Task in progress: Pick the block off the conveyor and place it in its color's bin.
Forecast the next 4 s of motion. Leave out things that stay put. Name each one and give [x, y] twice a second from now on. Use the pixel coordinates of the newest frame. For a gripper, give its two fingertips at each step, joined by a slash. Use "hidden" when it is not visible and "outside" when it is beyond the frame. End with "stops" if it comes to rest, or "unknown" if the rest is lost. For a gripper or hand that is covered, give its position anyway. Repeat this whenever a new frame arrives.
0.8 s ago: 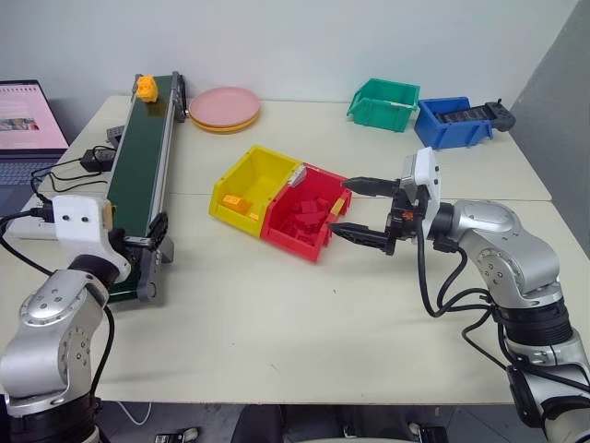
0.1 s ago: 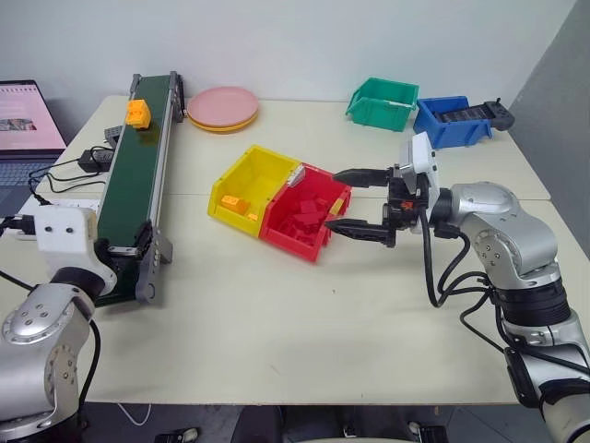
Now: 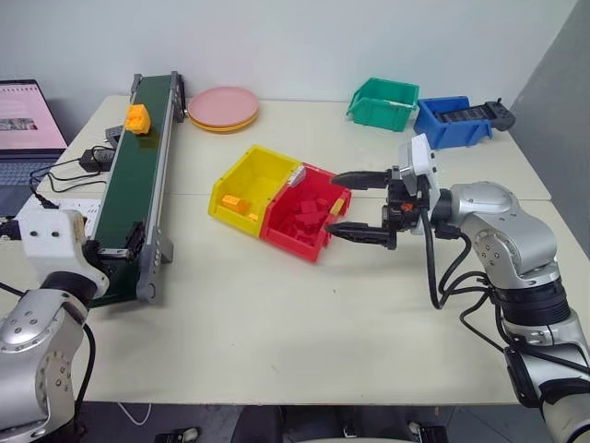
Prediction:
yellow-orange toy block: [137, 119] [130, 146] [123, 173] [114, 204] [112, 233] [107, 209] [209, 184] [255, 178] [264, 185]
left gripper: [83, 221]/[140, 222] [84, 214]/[140, 216] [84, 208]/[139, 210] [88, 206]/[141, 209] [96, 220]/[133, 219] [93, 196]/[128, 196] [199, 167]/[229, 174] [239, 162]/[270, 177] [235, 172]/[271, 198]
right gripper: [330, 180]/[324, 228] [327, 186]/[323, 235] [324, 192]/[322, 241] [324, 197]/[322, 247] [324, 194]/[322, 246] [324, 187]/[321, 240] [357, 176]/[345, 225] [372, 174]/[354, 222] [373, 177]/[353, 226]

